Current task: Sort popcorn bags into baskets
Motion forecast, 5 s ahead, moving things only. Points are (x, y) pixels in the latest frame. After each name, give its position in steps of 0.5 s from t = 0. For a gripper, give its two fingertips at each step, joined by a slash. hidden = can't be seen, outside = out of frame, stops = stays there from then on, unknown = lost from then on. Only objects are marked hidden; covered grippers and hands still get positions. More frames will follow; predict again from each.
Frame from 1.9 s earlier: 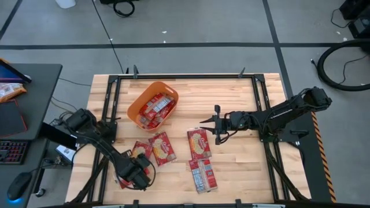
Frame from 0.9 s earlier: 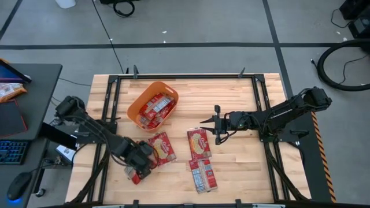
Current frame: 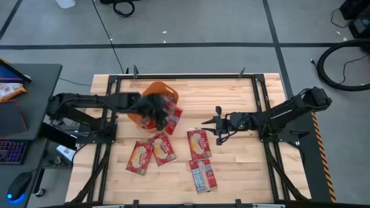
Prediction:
red popcorn bag: (169, 117) (156, 109) stops
red popcorn bag: (139, 158) (139, 158) (139, 158) (139, 158) (139, 158) (139, 158) (139, 158) (139, 158) (135, 157) (140, 157) (163, 130)
robot's left gripper: (169, 115)/(169, 115) (157, 103)/(158, 103) (152, 99)/(154, 102) (157, 128)/(159, 132) (145, 160)/(149, 164) (143, 160)/(147, 164) (148, 156)/(153, 161) (140, 158)/(146, 163) (142, 162)/(142, 162) (144, 160)/(144, 160) (166, 134)/(166, 134)
robot's right gripper: (201, 128)/(201, 124) (202, 129)/(202, 125) (203, 133)/(203, 129) (203, 130)/(203, 126) (200, 119)/(200, 115) (200, 114)/(200, 110) (200, 115)/(200, 111) (200, 116)/(200, 112) stops

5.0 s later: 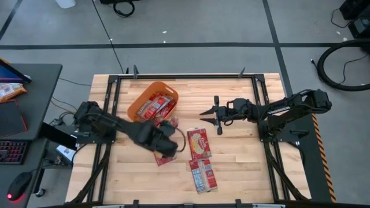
red popcorn bag: (163, 130) (151, 113) (151, 107) stops
robot's left gripper: (166, 134)/(166, 134) (162, 108)/(162, 108) (158, 103)/(159, 103) (149, 98)/(149, 99) (156, 108)/(158, 113) (169, 135)/(169, 141) (159, 148)/(155, 154) (156, 149)/(152, 155) (157, 149)/(153, 154) (157, 149)/(155, 151) (159, 153)/(159, 153)
robot's right gripper: (200, 119)/(200, 115) (201, 128)/(200, 124) stops

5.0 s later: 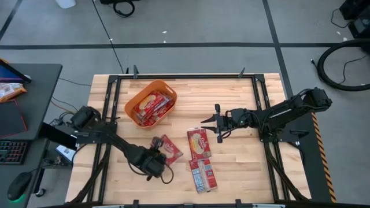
red popcorn bag: (167, 150) (173, 135) (156, 106) (151, 108) (151, 108) (151, 107) stops
robot's left gripper: (159, 153)/(159, 153) (167, 133)/(167, 134) (153, 110)/(153, 110) (144, 101)/(144, 101) (141, 100)/(141, 100) (146, 91)/(146, 91) (140, 93)/(140, 93) (138, 106)/(138, 107) (167, 112)/(169, 115) (187, 123)/(188, 127) (190, 133)/(190, 136)
robot's right gripper: (201, 127)/(201, 123) (201, 127)/(201, 123) (201, 127)/(201, 123) (201, 129)/(201, 125) (201, 129)/(201, 125) (201, 129)/(201, 125) (201, 130)/(201, 126) (202, 130)/(201, 126) (202, 131)/(201, 127) (207, 126)/(207, 122) (211, 125)/(211, 121)

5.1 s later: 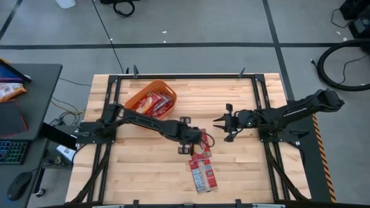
red popcorn bag: (199, 144) (199, 144) (200, 143) (200, 142) (198, 141) (198, 142) (197, 142) (196, 138) (189, 130) (175, 108) (155, 103)
robot's left gripper: (189, 134)/(189, 138) (193, 142)/(189, 147) (193, 143)/(189, 146) (190, 144)/(190, 144) (187, 137)/(187, 137) (188, 138)/(187, 142) (186, 135)/(183, 140) (184, 137)/(184, 137) (179, 124)/(179, 124) (161, 106)/(161, 106) (138, 104)/(138, 104)

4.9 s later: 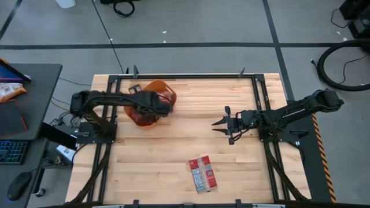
red popcorn bag with blue label: (203, 175) (203, 175) (203, 175) (203, 175) (203, 175) (203, 175) (203, 175) (203, 175) (203, 174) (199, 161) (192, 140)
robot's left gripper: (141, 101)/(141, 101) (135, 106)/(136, 108) (143, 106)/(146, 110) (172, 120)/(173, 125) (178, 127)/(179, 133) (182, 137)/(182, 142) (192, 156)/(190, 161) (194, 165)/(191, 168) (195, 165)/(191, 168) (191, 158)/(190, 158) (177, 143)/(177, 143)

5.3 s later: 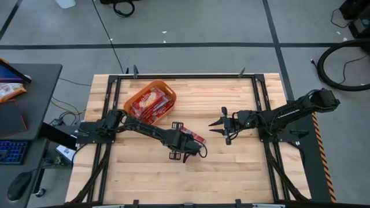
red popcorn bag with blue label: (191, 137) (191, 136) (190, 135) (191, 136) (193, 138) (193, 140) (188, 138) (162, 101) (150, 103) stops
robot's left gripper: (178, 140)/(178, 140) (177, 135)/(177, 135) (177, 135)/(177, 135) (177, 137)/(177, 137) (179, 140)/(179, 143) (184, 136)/(183, 145) (179, 140)/(179, 141) (166, 118)/(166, 119) (145, 100)/(146, 101) (140, 91)/(140, 92) (143, 97)/(147, 101)
robot's right gripper: (209, 130)/(209, 126) (208, 138)/(207, 134) (204, 149)/(203, 142) (198, 147)/(198, 139) (195, 141)/(195, 139) (193, 142)/(193, 140) (194, 143)/(194, 138) (199, 135)/(201, 127) (200, 137)/(201, 129) stops

